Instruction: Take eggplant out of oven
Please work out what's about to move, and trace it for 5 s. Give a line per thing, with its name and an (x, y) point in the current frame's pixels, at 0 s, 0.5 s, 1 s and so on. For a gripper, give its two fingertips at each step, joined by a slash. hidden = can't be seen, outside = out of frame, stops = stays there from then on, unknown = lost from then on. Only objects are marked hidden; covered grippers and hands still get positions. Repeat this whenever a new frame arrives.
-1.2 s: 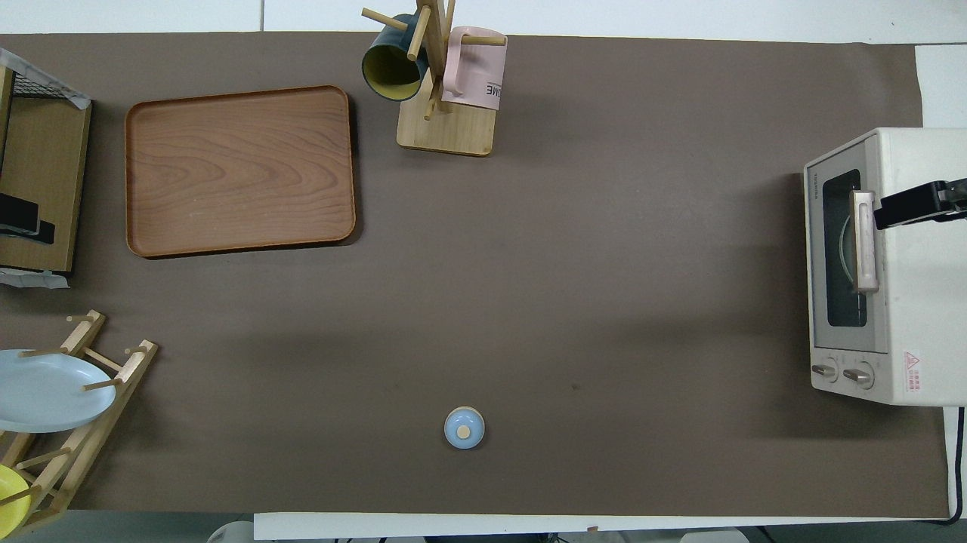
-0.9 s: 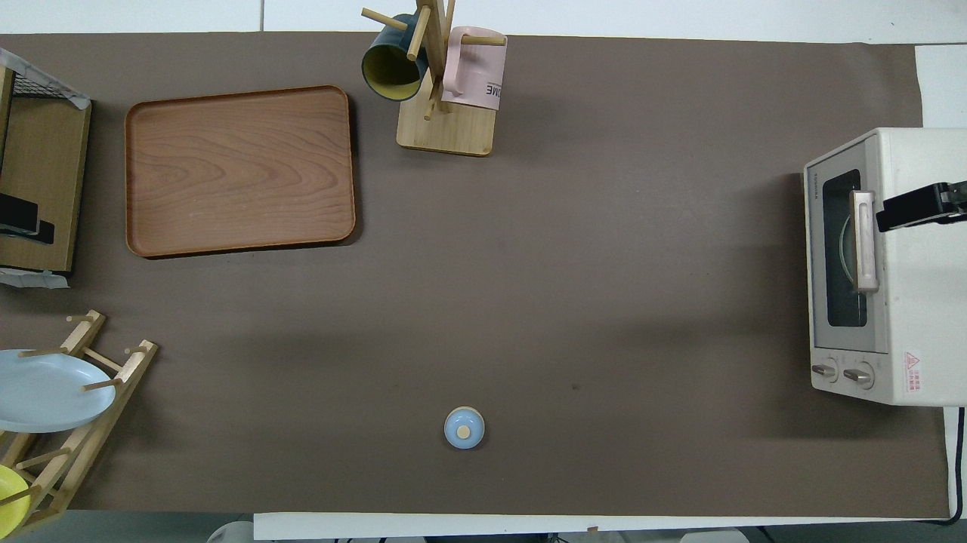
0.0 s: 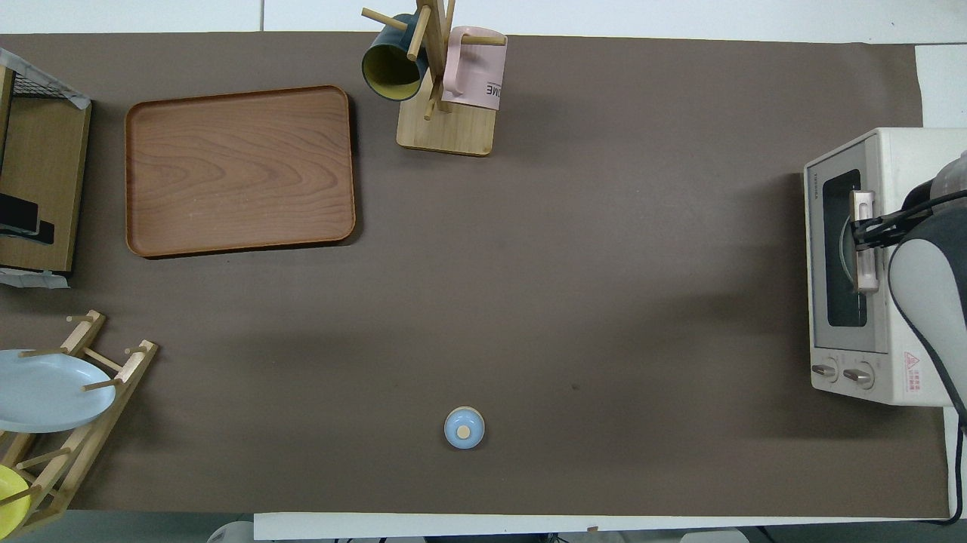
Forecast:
toaster oven door: (843, 244) (839, 244) (781, 250) (763, 256) stops
pale green plate: (893, 250) hidden hidden hidden (832, 253) hidden hidden (482, 238) (469, 243) (449, 250) (447, 250)
dark purple eggplant: hidden hidden hidden hidden hidden hidden hidden (500, 240) (485, 243) (463, 247) (461, 247)
robot's left gripper: (41, 234)/outside (41, 234)/outside (41, 234)/outside (41, 234)/outside (41, 234)/outside (41, 234)/outside (41, 237)/outside (24, 250)/outside (179, 247)/(108, 258) (402, 241)/(346, 257) (475, 251)/(433, 265)
robot's right gripper: (883, 240)/(858, 244) (861, 239)/(860, 240) (726, 217)/(726, 217) (748, 182)/(720, 183) (802, 219)/(762, 218) (780, 230)/(762, 230) (707, 215)/(705, 215) (473, 212)/(471, 211) (411, 225)/(397, 217) (556, 181)/(530, 172) (687, 232)/(685, 232)

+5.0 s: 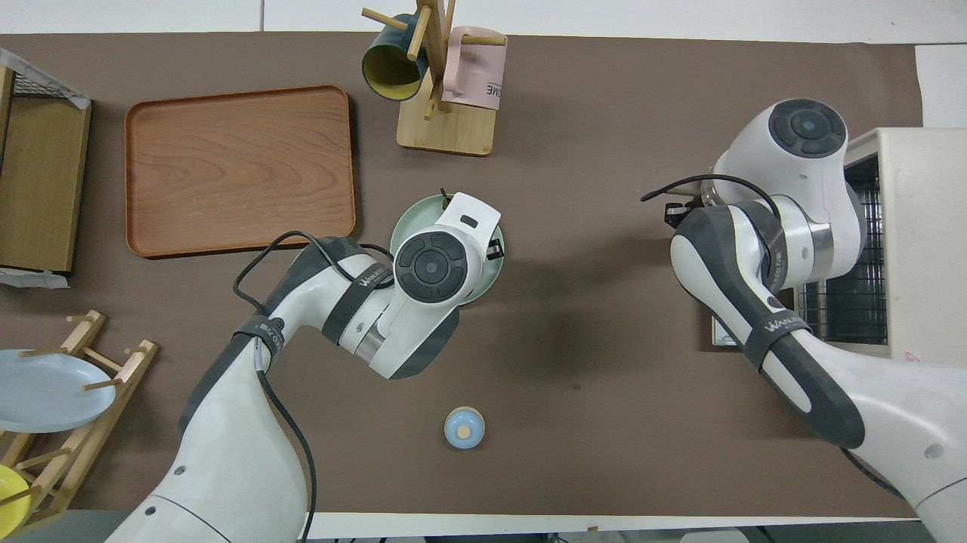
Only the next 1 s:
toaster oven door: (763, 256) (772, 254) (809, 249)
dark purple eggplant: (461, 247) (394, 221) (282, 181)
robot's left gripper: (474, 253)/(436, 264) (441, 241)/(421, 249) (246, 170)/(223, 174)
robot's right gripper: (691, 235)/(689, 235) (707, 244)/(707, 244) (817, 231)/(809, 232)

